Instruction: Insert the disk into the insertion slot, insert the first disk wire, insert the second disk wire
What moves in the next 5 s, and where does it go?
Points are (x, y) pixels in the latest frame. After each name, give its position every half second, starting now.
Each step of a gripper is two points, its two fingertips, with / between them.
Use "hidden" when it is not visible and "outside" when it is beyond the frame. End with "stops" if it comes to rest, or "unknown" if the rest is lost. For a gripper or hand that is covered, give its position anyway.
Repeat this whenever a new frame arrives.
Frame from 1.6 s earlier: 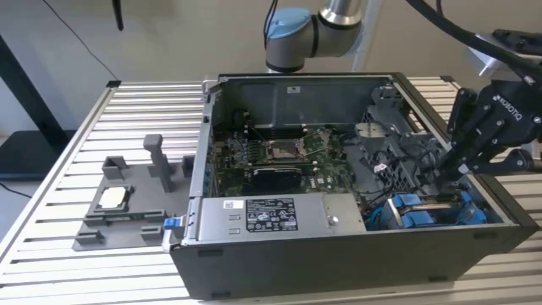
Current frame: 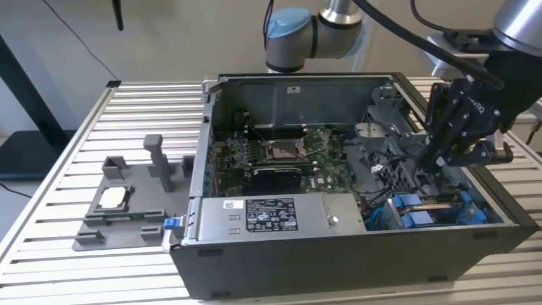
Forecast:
gripper: (425, 160)/(429, 168) (424, 158)/(428, 167) (423, 156)/(427, 164) (420, 157)/(425, 165) (416, 158)/(421, 166) (413, 159)/(418, 167) (415, 162)/(417, 165) (416, 164)/(417, 167) (416, 163)/(418, 166) (416, 158)/(422, 169) (417, 159)/(425, 172)

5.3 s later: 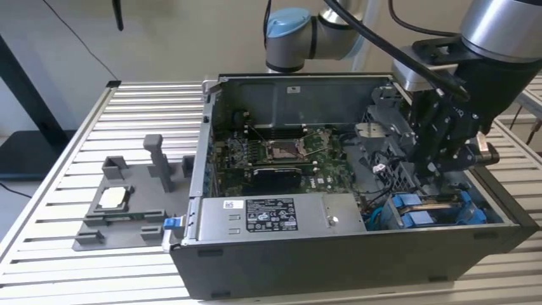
black disk cable with connector: (402, 164) (402, 164) (402, 165) (404, 167) (406, 169) (409, 171) (412, 172) (415, 173) stops
gripper: (415, 159)/(423, 172) (414, 159)/(422, 173) (416, 164)/(419, 170) (418, 170)/(420, 173) (420, 175)/(422, 178) (422, 179)/(424, 182) (428, 179)/(430, 182) (430, 180)/(431, 184) stops

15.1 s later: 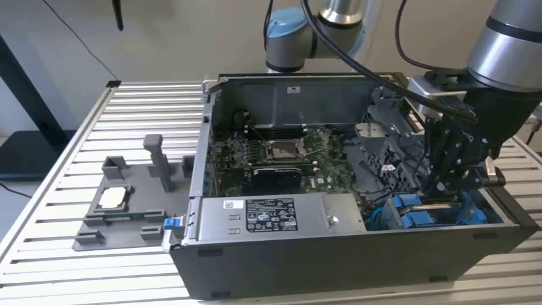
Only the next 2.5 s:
gripper: (429, 190)/(431, 193) (429, 188)/(432, 194) (432, 182)/(437, 190) (435, 177)/(441, 184) (438, 173)/(443, 180) (438, 173)/(443, 180)

